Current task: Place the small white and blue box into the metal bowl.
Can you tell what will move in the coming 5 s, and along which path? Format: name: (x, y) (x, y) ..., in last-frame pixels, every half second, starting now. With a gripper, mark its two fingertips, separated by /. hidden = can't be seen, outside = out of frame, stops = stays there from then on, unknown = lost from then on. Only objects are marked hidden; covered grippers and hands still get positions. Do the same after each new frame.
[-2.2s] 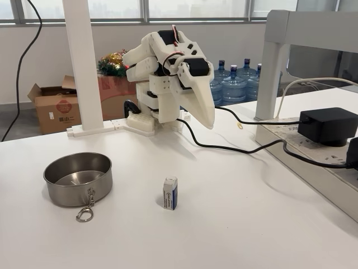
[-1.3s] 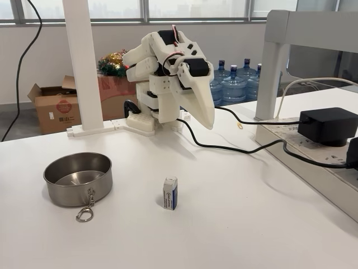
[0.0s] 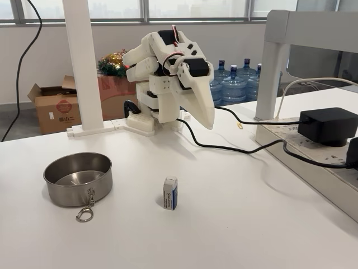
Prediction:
gripper: (214, 131)/(215, 131) (214, 131)/(215, 131) (214, 131)/(215, 131) (214, 131)/(214, 131) (212, 125)/(212, 125) (188, 135)/(188, 135) (173, 154)/(172, 154) (171, 170)/(166, 170) (189, 173)/(162, 177) (191, 188)/(163, 192) (176, 194)/(146, 196)

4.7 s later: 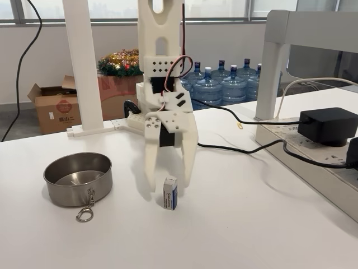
small white and blue box: (171, 193) (167, 193) (168, 191) (172, 182) (172, 179) (173, 177) (173, 177) (173, 177) (174, 176) (177, 176) (177, 176)
gripper: (186, 191)/(157, 195) (176, 197)/(146, 200) (178, 208)/(159, 210) (176, 204)/(175, 204) (168, 203)/(167, 203) (170, 193)/(144, 195) (184, 183)/(151, 188) (193, 180)/(156, 189) (190, 179)/(159, 186) (189, 180)/(171, 184) (186, 180)/(167, 184)

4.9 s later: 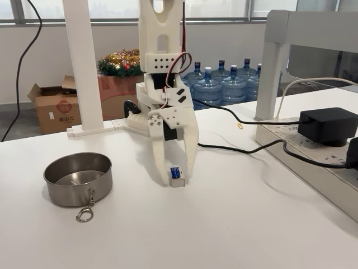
small white and blue box: (177, 176) (176, 176) (175, 177) (159, 161) (122, 150) (91, 150) (75, 181) (77, 187) stops
gripper: (188, 180)/(169, 184) (185, 182)/(167, 185) (181, 182)/(170, 183) (175, 165)/(163, 167) (131, 155)/(119, 156) (77, 148)/(68, 147) (72, 147)/(58, 145) (115, 152)/(114, 152) (144, 119)/(143, 118) (241, 98)/(241, 97) (226, 129)/(226, 129)

